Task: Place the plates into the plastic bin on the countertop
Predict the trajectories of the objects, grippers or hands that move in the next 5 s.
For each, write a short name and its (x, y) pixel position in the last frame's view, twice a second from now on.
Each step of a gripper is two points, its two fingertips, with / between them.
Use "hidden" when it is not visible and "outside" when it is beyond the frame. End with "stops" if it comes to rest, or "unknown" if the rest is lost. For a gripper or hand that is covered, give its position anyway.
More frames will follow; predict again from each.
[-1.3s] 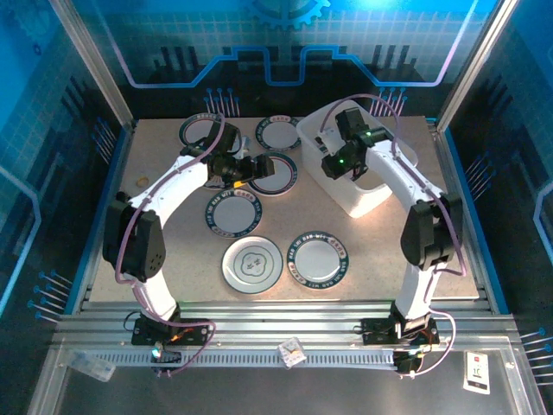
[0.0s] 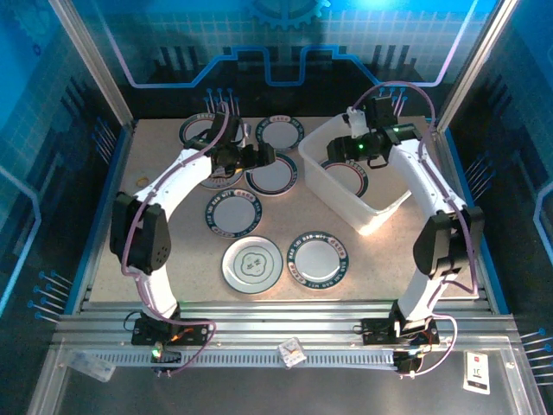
robot's left gripper: (245, 165)/(271, 159) (240, 166)/(266, 160) (239, 174)/(265, 169) (237, 183)/(262, 178) (236, 188)/(261, 183) (236, 188)/(261, 183) (236, 188)/(261, 183) (235, 190)/(260, 185) stops
robot's right gripper: (331, 153)/(351, 151) (333, 149)/(353, 149) (333, 190)/(351, 190) (343, 229)/(359, 231) (338, 228)/(352, 231) (341, 224)/(355, 227) (353, 226)/(369, 230) (349, 225)/(366, 227) (349, 253)/(363, 255) (340, 258)/(352, 260) (336, 259)/(348, 260)

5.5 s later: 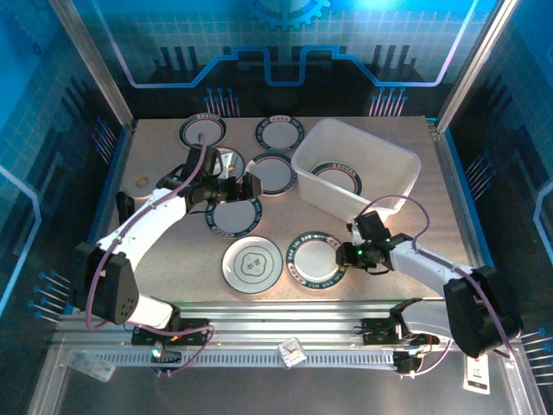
plate with lettered green rim: (316, 259) (316, 253) (316, 246) (315, 239) (320, 191) (327, 152) (343, 156) (344, 171) (346, 180) (345, 184) (340, 183)
robot's left gripper: (234, 193)/(259, 189) (234, 194)/(259, 190) (233, 192)/(258, 188) (229, 188)/(254, 185) (216, 183)/(241, 177) (221, 186)/(245, 179) (223, 181)/(247, 173) (223, 182)/(247, 174) stops
robot's right gripper: (339, 259)/(345, 259) (341, 254)/(343, 254) (342, 243)/(343, 243) (343, 232)/(344, 232) (335, 204)/(335, 204) (361, 150)/(362, 150) (368, 162)/(368, 163) (369, 176)/(369, 177) (366, 184)/(366, 185) (363, 186)/(369, 192) (361, 172)/(378, 186)

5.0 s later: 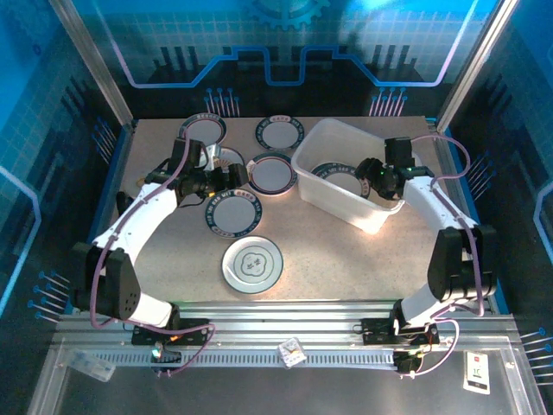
white plate with central emblem: (252, 265) (252, 265) (252, 265) (252, 265) (252, 265) (252, 265) (252, 265) (251, 264) (252, 262) (261, 253) (278, 228)
robot's left gripper: (222, 186)/(246, 178) (221, 186)/(245, 178) (210, 203)/(235, 192) (204, 220)/(228, 206) stops
robot's right gripper: (361, 173)/(377, 186) (360, 154)/(380, 166) (311, 166)/(329, 166) (270, 220)/(283, 217) (266, 242)/(278, 238) (264, 245)/(276, 241) (265, 245)/(275, 242) (267, 246)/(272, 244) (272, 243)/(274, 242) (283, 234)/(284, 233) (297, 220)/(298, 220)

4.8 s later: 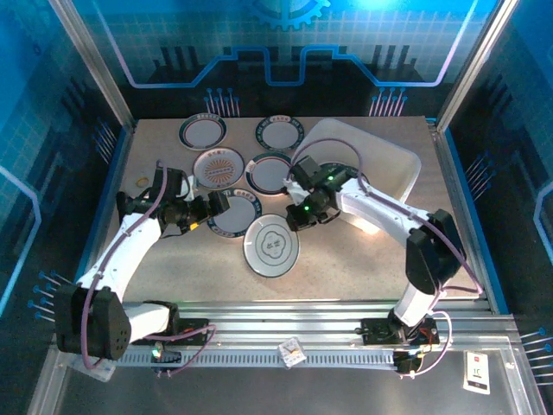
white plate with central emblem: (271, 246) (289, 202) (307, 158) (336, 157) (350, 167) (350, 172) (349, 178) (347, 185) (342, 184) stops
robot's left gripper: (202, 220)/(226, 207) (204, 215)/(228, 203) (207, 209)/(230, 197) (211, 203)/(234, 190) (215, 205)/(238, 193) (217, 206)/(240, 194) (216, 206)/(239, 194) (215, 206)/(239, 195) (212, 208)/(236, 196) (210, 216)/(234, 204) (210, 228)/(234, 214)
robot's right gripper: (292, 227)/(293, 227) (306, 208)/(306, 208) (329, 158)/(329, 158) (370, 165)/(370, 166) (376, 177)/(376, 178) (373, 178)/(374, 178) (371, 189)/(372, 189) (366, 185)/(376, 195) (369, 172)/(385, 188) (365, 161)/(385, 174) (329, 182)/(352, 187)

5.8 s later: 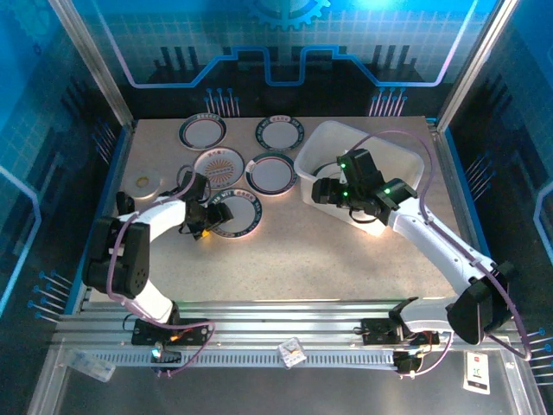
plate with lettered green rim: (233, 213) (235, 212) (237, 212) (235, 213) (238, 207) (250, 192) (261, 176) (268, 174) (269, 175) (276, 173) (304, 161)
robot's left gripper: (209, 231)/(228, 220) (212, 229)/(223, 223) (214, 227)/(218, 224) (212, 219)/(214, 218) (212, 219)/(213, 219) (220, 186)/(220, 186) (231, 179)/(231, 179) (239, 181)/(239, 181) (239, 181)/(239, 181) (232, 183)/(245, 175) (221, 177)/(240, 165)
robot's right gripper: (318, 192)/(340, 195) (318, 192)/(340, 195) (317, 191)/(338, 194) (318, 189)/(340, 192) (318, 189)/(339, 192) (306, 180)/(324, 184) (298, 177)/(310, 180) (295, 175)/(301, 177) (297, 176)/(298, 176) (303, 176)/(304, 176) (325, 163)/(326, 163)

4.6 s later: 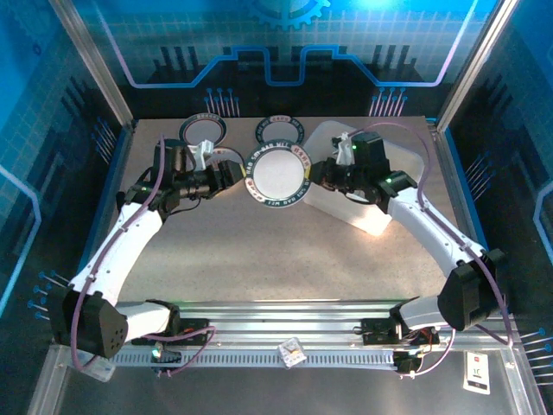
plate with lettered green rim: (278, 173) (310, 158) (338, 147) (349, 149) (348, 163) (344, 176) (341, 181) stops
robot's left gripper: (230, 182)/(244, 174) (216, 176)/(235, 163) (207, 191)/(226, 177) (208, 194)/(228, 180) (209, 198)/(229, 184) (208, 201)/(228, 186) (209, 201)/(229, 187) (210, 201)/(230, 186) (226, 209)/(246, 192) (237, 206)/(256, 188) (247, 192)/(264, 177)
robot's right gripper: (307, 174)/(308, 174) (332, 160)/(333, 161) (361, 156)/(362, 157) (374, 158)/(374, 158) (370, 173)/(370, 173) (365, 183)/(365, 183) (358, 180)/(368, 191) (366, 167)/(386, 184) (376, 167)/(398, 180) (368, 175)/(386, 185) (362, 178)/(379, 187)

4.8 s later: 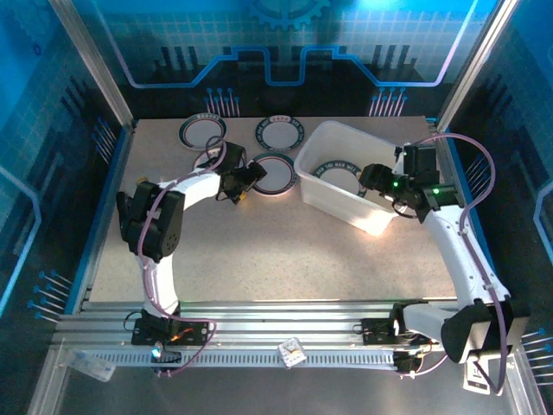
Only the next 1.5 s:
robot's left gripper: (245, 194)/(262, 177) (251, 189)/(262, 177) (255, 187)/(259, 184) (257, 185)/(258, 185)

